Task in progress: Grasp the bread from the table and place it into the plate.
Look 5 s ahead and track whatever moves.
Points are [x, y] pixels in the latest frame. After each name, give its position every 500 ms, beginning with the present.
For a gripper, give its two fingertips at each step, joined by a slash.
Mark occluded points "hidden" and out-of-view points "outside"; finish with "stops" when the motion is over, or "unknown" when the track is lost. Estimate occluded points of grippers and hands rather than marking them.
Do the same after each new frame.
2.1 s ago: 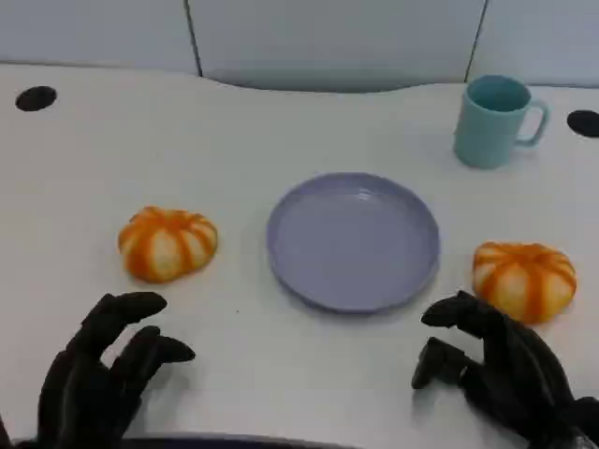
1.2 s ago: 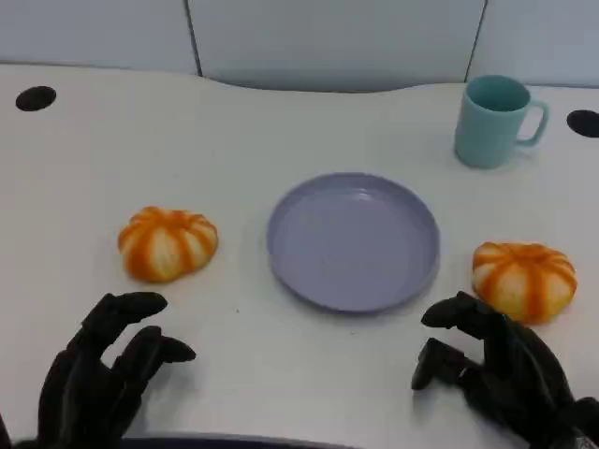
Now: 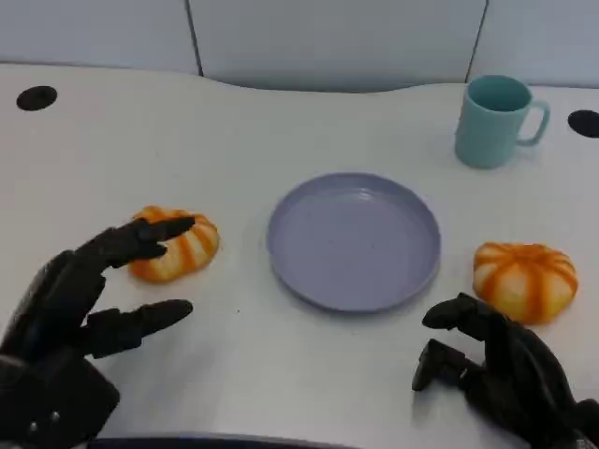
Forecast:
left gripper: [191, 307]/[193, 221] [182, 283]/[180, 193] [172, 260]/[167, 166] [171, 257]/[164, 178] [177, 266]/[175, 204] [179, 271]/[179, 215] [177, 273]/[177, 221] [176, 274]/[175, 226] [176, 276]/[175, 227] [176, 279]/[176, 231] [181, 266]/[178, 220]
right gripper: [416, 388]/[425, 323] [417, 389]/[427, 323] [419, 389]/[429, 323] [420, 392]/[430, 326] [420, 397]/[429, 330] [421, 402]/[430, 334] [422, 407]/[432, 338] stops

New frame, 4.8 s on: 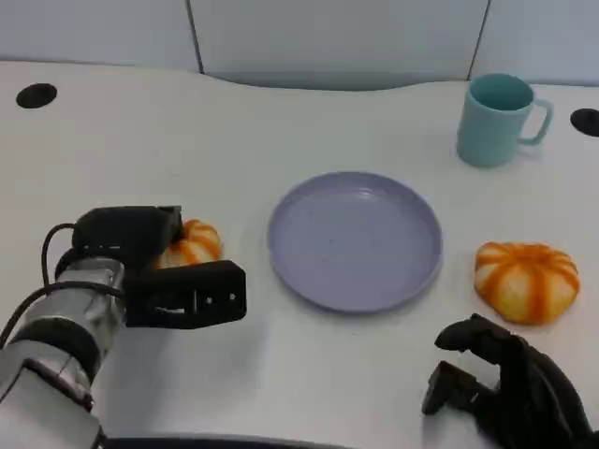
orange striped bread bun: [176, 254] [181, 215] [190, 180] [226, 162] [286, 163] [332, 177] [348, 197] [347, 203] [348, 200] [351, 194] [348, 194]
left gripper: [178, 280]/[178, 234] [186, 244]/[179, 199] [196, 212]/[186, 166] [225, 197]/[222, 146] [280, 199]/[285, 147] [320, 214]/[332, 160] [334, 232]/[351, 181] [334, 239]/[351, 185] [335, 239]/[350, 182] stops
right gripper: [426, 412]/[437, 343] [422, 407]/[432, 338] [419, 402]/[428, 333] [417, 397]/[427, 329] [416, 391]/[426, 323] [412, 389]/[421, 322] [405, 367]/[415, 299] [413, 339]/[426, 271] stops

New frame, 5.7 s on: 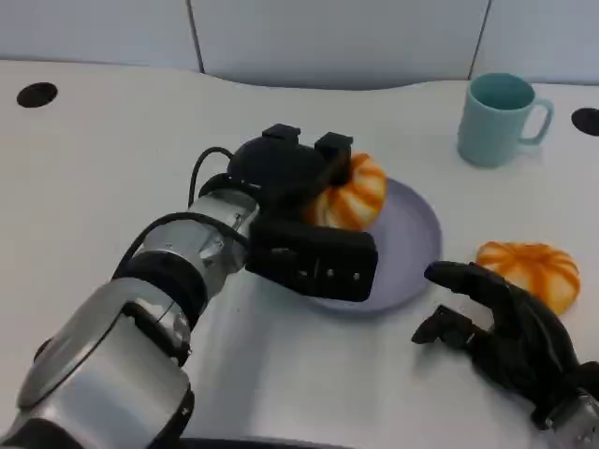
orange striped bread bun: [344, 195] [343, 194] [336, 199] [327, 206] [337, 215] [347, 224] stops
left gripper: [331, 234]/[341, 181] [330, 233]/[340, 181] [324, 234]/[333, 187] [316, 236]/[324, 194] [314, 236]/[329, 193] [312, 237]/[334, 192] [315, 238]/[343, 189] [325, 230]/[342, 172] [323, 204]/[332, 140] [296, 189]/[304, 125] [265, 197]/[271, 133]

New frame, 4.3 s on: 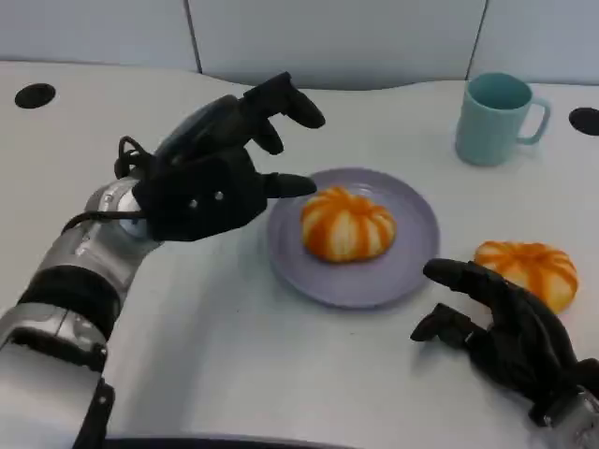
left gripper: [315, 187]/[323, 123] [276, 192]/[284, 128] [251, 205]/[256, 143] [224, 236]/[222, 181] [197, 266]/[189, 220] [187, 318]/[171, 276] [184, 355]/[164, 315] [185, 366]/[160, 323] [188, 369]/[159, 325] [185, 363]/[151, 319] [191, 367]/[159, 319]
right gripper: [413, 338]/[425, 269] [412, 338]/[424, 269] [415, 337]/[427, 269] [421, 335]/[434, 269] [426, 334]/[441, 269] [427, 334]/[442, 269] [426, 334]/[441, 270] [424, 338]/[437, 273] [425, 340]/[437, 275] [423, 342]/[436, 279] [425, 350]/[436, 287]

